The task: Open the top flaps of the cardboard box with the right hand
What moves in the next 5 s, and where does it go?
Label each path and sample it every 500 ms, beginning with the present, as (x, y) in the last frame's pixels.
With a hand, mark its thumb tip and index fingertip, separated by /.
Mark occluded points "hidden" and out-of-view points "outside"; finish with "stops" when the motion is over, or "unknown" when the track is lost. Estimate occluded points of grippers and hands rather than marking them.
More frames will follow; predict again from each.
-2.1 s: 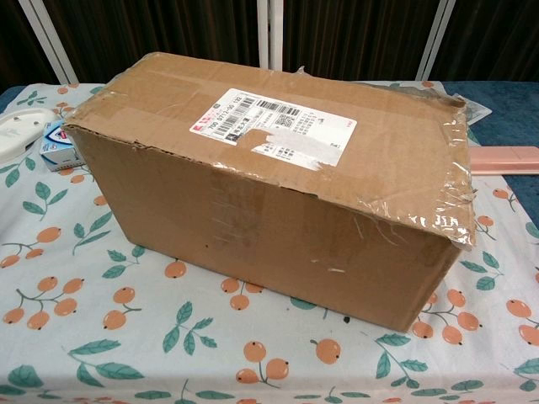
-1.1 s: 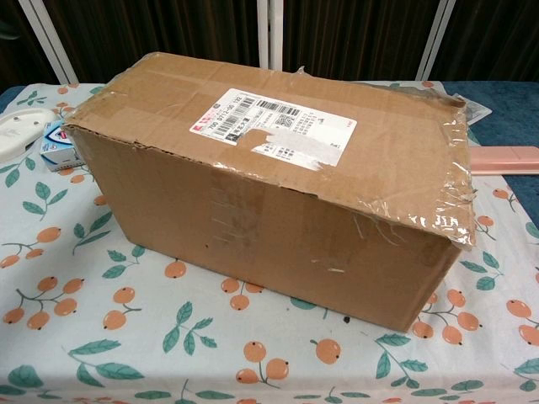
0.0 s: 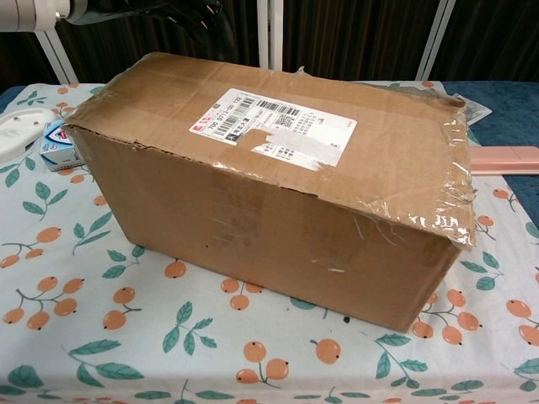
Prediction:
brown cardboard box: (271, 181) (274, 170) (277, 158) (278, 150) (271, 169) (268, 195) (268, 195) (268, 195) (268, 195) (270, 193) (278, 178)
left robot hand: (200, 44)/(227, 61) (200, 30)/(226, 46) outside outside outside outside outside outside outside outside outside
right robot hand: outside outside outside outside outside outside (446, 130)/(396, 5) (343, 162)/(258, 22) (320, 181)/(235, 48) (334, 182)/(259, 63) (354, 118)/(287, 26)

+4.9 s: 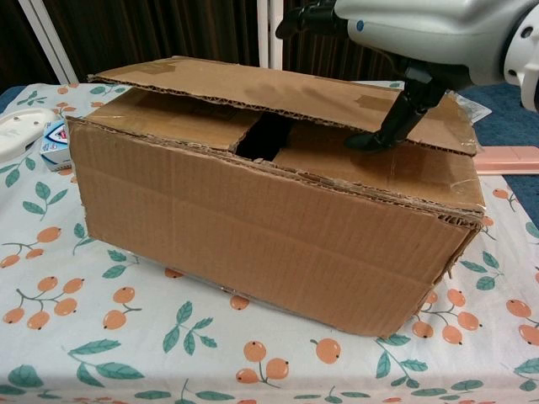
brown cardboard box: (277, 183) (283, 161) (281, 165) (279, 177) (279, 179) (279, 179) (271, 175) (254, 170) (250, 178) (245, 189) (245, 189)
right robot hand: (347, 142)/(280, 34) (376, 39)/(312, 0) outside outside (333, 77)/(282, 0) (269, 140)/(201, 49) (217, 66)/(164, 0) outside (92, 13)/(42, 0) (65, 8)/(17, 0) outside

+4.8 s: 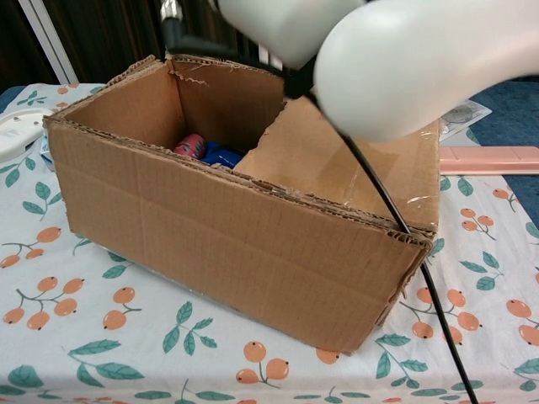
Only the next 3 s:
brown cardboard box: (245, 189) (245, 189) (245, 189) (251, 189) (266, 183) (275, 182) (278, 188)
right robot hand: outside outside (246, 57)/(205, 100) (264, 66)/(260, 119) (291, 13)/(305, 46) outside outside

